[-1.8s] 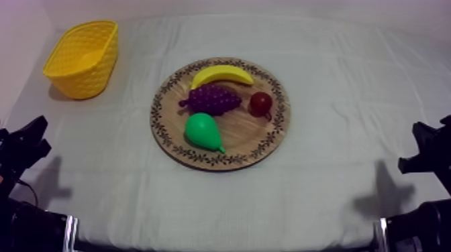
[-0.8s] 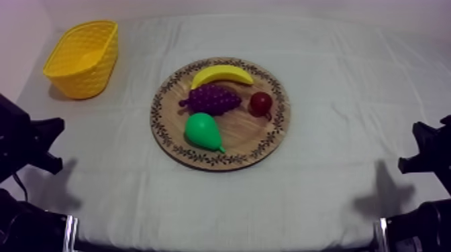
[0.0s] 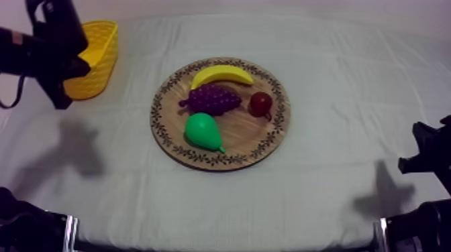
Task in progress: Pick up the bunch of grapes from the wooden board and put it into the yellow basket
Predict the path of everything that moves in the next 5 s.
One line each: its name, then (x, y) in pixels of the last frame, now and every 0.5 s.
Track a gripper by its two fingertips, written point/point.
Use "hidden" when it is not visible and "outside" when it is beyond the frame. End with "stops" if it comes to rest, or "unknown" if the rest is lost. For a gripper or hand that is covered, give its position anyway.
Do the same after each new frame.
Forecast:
purple bunch of grapes: (212, 100) (212, 100) (212, 100) (212, 100) (212, 100) (212, 100) (212, 100) (212, 100) (213, 99) (214, 98) (216, 89)
robot's left gripper: (84, 76)/(84, 76) (137, 69)/(137, 69) (191, 56)/(191, 56) (194, 49)/(199, 57) (187, 49)/(202, 72) (193, 60)/(210, 91) (199, 72)/(217, 103) (201, 81)/(218, 111) (199, 94)/(214, 118) (199, 101)/(213, 122) (201, 93)/(215, 115)

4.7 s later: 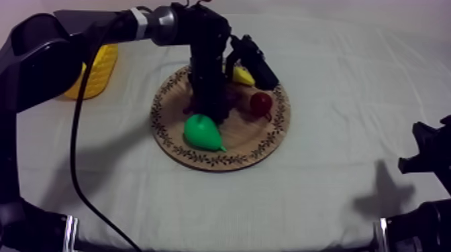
purple bunch of grapes: (214, 98) (218, 83) (221, 68) (219, 59) (185, 36) (135, 26) (83, 21) (68, 22) (79, 34) (87, 47) (85, 63)
robot's left gripper: (200, 100)/(214, 122) (202, 87)/(216, 110) (205, 68)/(224, 93) (201, 59)/(224, 83) (172, 41)/(196, 59) (117, 24)/(142, 33) (65, 27)/(90, 27) (57, 29)/(80, 28) (71, 44)/(94, 42) (71, 53)/(97, 51) (67, 49)/(98, 46)

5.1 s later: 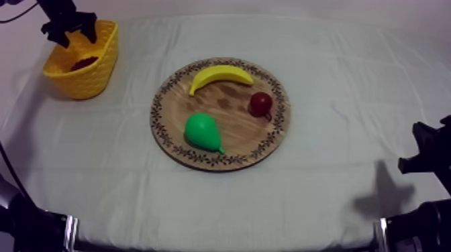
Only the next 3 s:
robot's left gripper: (66, 47)/(97, 44) (60, 34)/(79, 32) (50, 33)/(60, 33) (41, 59)/(41, 59) (29, 106)/(29, 106) (41, 133)/(41, 133) (40, 128)/(40, 128)

